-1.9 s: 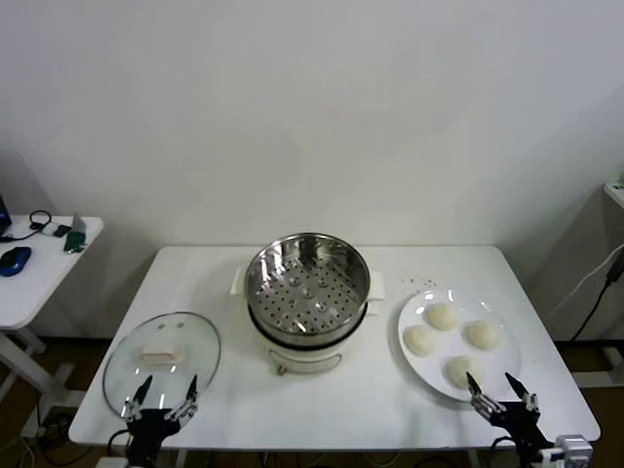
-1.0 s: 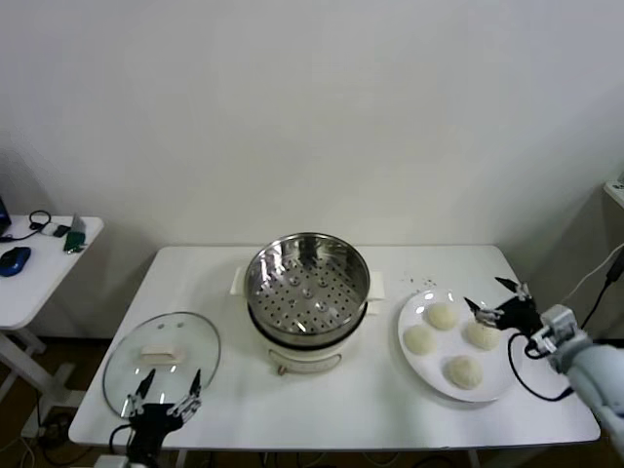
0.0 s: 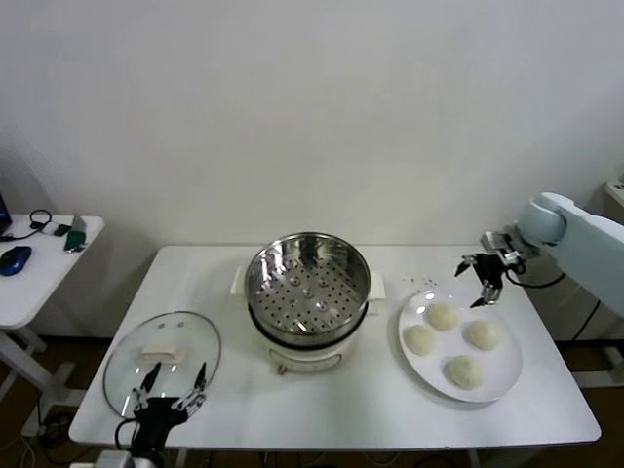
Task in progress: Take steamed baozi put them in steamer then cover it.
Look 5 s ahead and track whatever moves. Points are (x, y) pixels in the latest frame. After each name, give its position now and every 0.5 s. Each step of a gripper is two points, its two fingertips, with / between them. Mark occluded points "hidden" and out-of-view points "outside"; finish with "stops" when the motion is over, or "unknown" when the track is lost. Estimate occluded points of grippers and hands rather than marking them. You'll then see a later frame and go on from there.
white baozi: (442, 316) (442, 316) (441, 316) (440, 316) (439, 315) (440, 298) (414, 229) (362, 225) (316, 240) (313, 252) (310, 264)
robot's right gripper: (462, 281)/(478, 312) (454, 292)/(470, 321) (444, 298)/(458, 327) (444, 300)/(457, 329) (442, 305)/(452, 326) (441, 284)/(452, 302) (404, 204)/(421, 217) (325, 210)/(347, 216) (310, 247)/(331, 251) (305, 264)/(324, 268) (300, 258)/(333, 268)

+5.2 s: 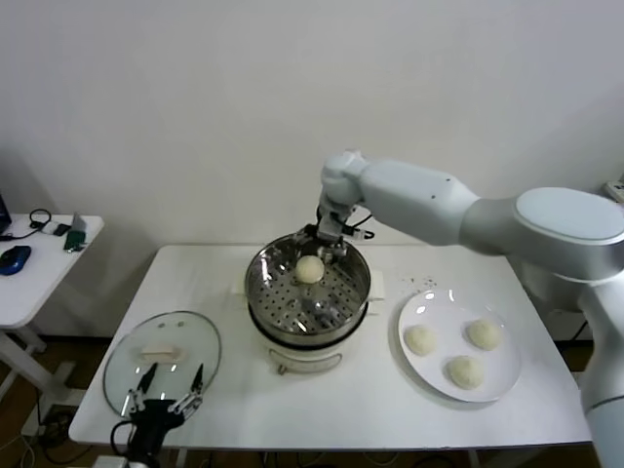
white baozi: (420, 340) (420, 340) (420, 340) (420, 340) (420, 340) (420, 336) (423, 324) (379, 296) (323, 263) (285, 275) (279, 291)
robot's left gripper: (159, 361)/(204, 362) (157, 350)/(202, 352) (153, 342)/(198, 344) (152, 344)/(197, 345) (152, 345)/(197, 346) (153, 347)/(197, 348) (153, 348)/(198, 349) (158, 346)/(203, 347) (156, 339)/(201, 340) stops
robot's right gripper: (308, 246)/(341, 259) (388, 241)/(414, 271) (425, 299)/(438, 335) (425, 314)/(435, 349) (424, 321)/(433, 354) (425, 327)/(431, 352) (428, 315)/(435, 337) (422, 242)/(430, 265) (326, 223)/(333, 249) (288, 265)/(296, 290) (283, 276)/(290, 299)

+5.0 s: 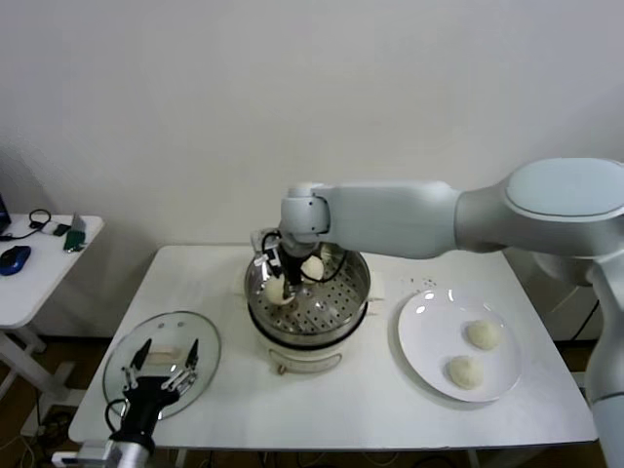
white baozi: (465, 372) (465, 372) (465, 372) (465, 372) (465, 372) (465, 372) (465, 372) (463, 370) (455, 352) (429, 287) (371, 237)
robot's left gripper: (153, 337)/(198, 337) (154, 338)/(199, 338) (158, 336)/(203, 335) (158, 330)/(203, 329) (154, 331)/(199, 330) (156, 334)/(202, 333) (156, 334)/(202, 333) (156, 333)/(201, 332) (155, 332)/(201, 332) (156, 328)/(201, 327) (155, 323)/(200, 323)
robot's right gripper: (283, 276)/(290, 299) (282, 271)/(293, 304) (335, 242)/(349, 276) (438, 266)/(453, 303) (469, 324)/(485, 362) (472, 348)/(487, 387) (470, 352)/(484, 390) (463, 353)/(475, 385) (460, 347)/(471, 371) (432, 281)/(448, 303) (359, 229)/(384, 246)

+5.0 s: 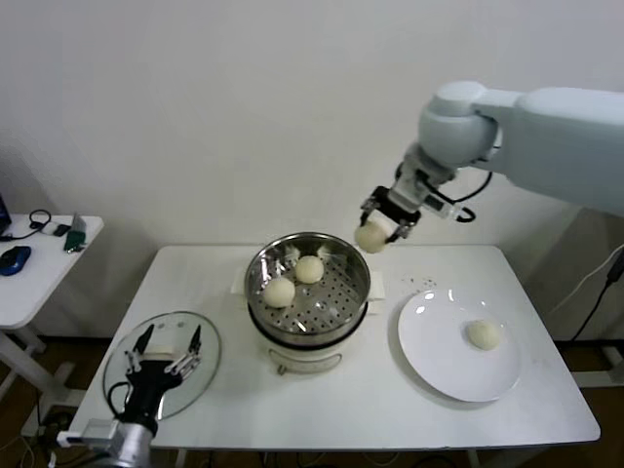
white baozi: (371, 237) (320, 279) (307, 308) (306, 317) stops
robot's left gripper: (155, 323)/(200, 323) (148, 320)/(195, 321) (150, 319)/(197, 320) (152, 321)/(198, 322) (153, 321)/(200, 323) (155, 321)/(202, 323) (155, 321)/(202, 324) (153, 328)/(200, 330) (153, 334)/(199, 336) stops
robot's right gripper: (359, 229)/(384, 246) (304, 280)/(332, 287) (299, 308)/(326, 312) (295, 313)/(322, 317) (295, 302)/(333, 311) (360, 240)/(391, 265) (459, 247)/(478, 279) (489, 290)/(504, 323) (490, 312)/(504, 344) (488, 318)/(501, 349) (489, 321)/(501, 350)

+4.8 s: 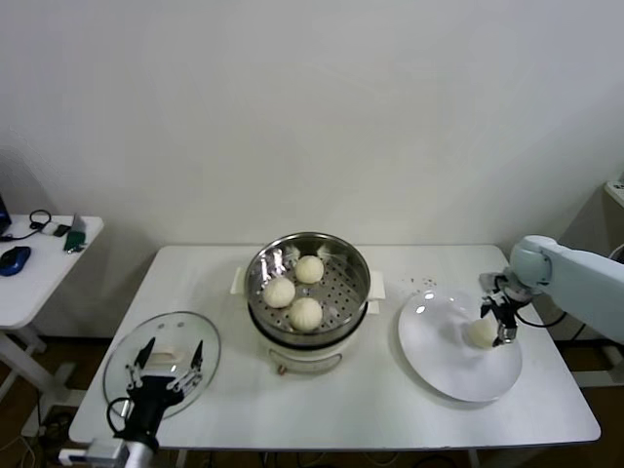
white baozi: (483, 333) (481, 333) (479, 324) (449, 251) (406, 257) (362, 264) (344, 278) (340, 289) stops
robot's left gripper: (156, 335)/(203, 338) (158, 335)/(204, 337) (156, 335)/(203, 338) (158, 328)/(204, 331) (159, 325)/(206, 327) (154, 327)/(202, 329) (151, 325)/(199, 326) (151, 323)/(198, 325) (153, 320)/(200, 322) (153, 317)/(200, 317) (143, 307)/(191, 309)
robot's right gripper: (488, 318)/(500, 348) (486, 322)/(497, 347) (484, 312)/(494, 336) (453, 238)/(463, 263) (385, 215)/(397, 243) (352, 245)/(365, 270) (347, 266)/(360, 290) (342, 276)/(354, 299) (339, 268)/(357, 298) (325, 194)/(327, 229) (371, 108)/(349, 138)

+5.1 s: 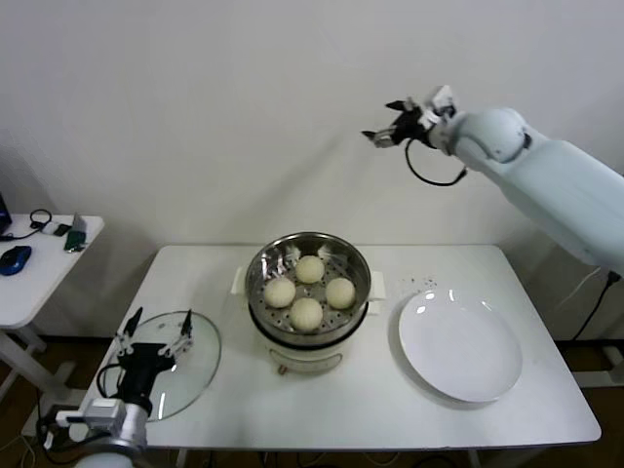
robot's left gripper: (143, 306)/(191, 308) (138, 304)/(187, 307) (128, 303)/(177, 307) (115, 304)/(165, 312) (108, 323)/(139, 340) (130, 335)/(147, 354) (142, 338)/(155, 358) (146, 332)/(157, 353) (147, 327)/(158, 347) (151, 333)/(156, 342) (152, 335)/(153, 337)
robot's right gripper: (392, 107)/(366, 135) (484, 154)/(449, 172) (523, 206)/(486, 218) (542, 271)/(502, 276) (524, 323)/(484, 322) (506, 347)/(466, 345) (502, 354)/(461, 353) (502, 355)/(462, 354) (507, 356)/(466, 354) stops

